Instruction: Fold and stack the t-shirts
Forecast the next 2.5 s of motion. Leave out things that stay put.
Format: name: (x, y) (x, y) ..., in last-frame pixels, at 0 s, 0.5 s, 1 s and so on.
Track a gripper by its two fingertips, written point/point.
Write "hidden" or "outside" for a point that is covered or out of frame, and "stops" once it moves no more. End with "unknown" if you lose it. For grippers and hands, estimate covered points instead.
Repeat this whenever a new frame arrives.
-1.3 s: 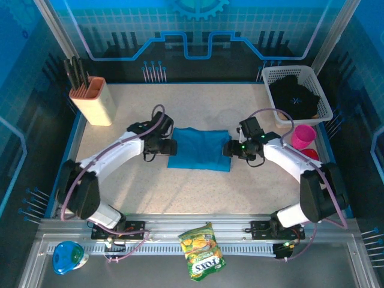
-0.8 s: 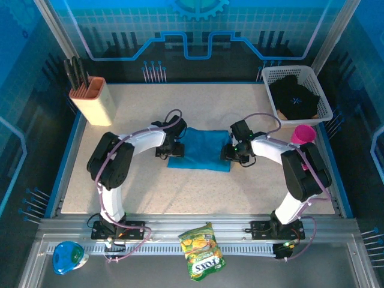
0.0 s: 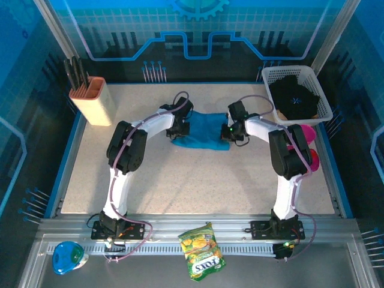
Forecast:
folded blue t-shirt: (202, 130) (200, 106) stops
robot's left gripper: (179, 135)/(179, 135) (177, 111)/(177, 111) (167, 108)/(181, 110) (155, 83)/(176, 86) (126, 121)/(149, 124) (126, 141)/(148, 143)
robot's right gripper: (224, 138)/(224, 138) (223, 112)/(223, 112) (221, 107)/(228, 108) (229, 92)/(248, 93) (249, 132)/(271, 129) (249, 143)/(270, 140)

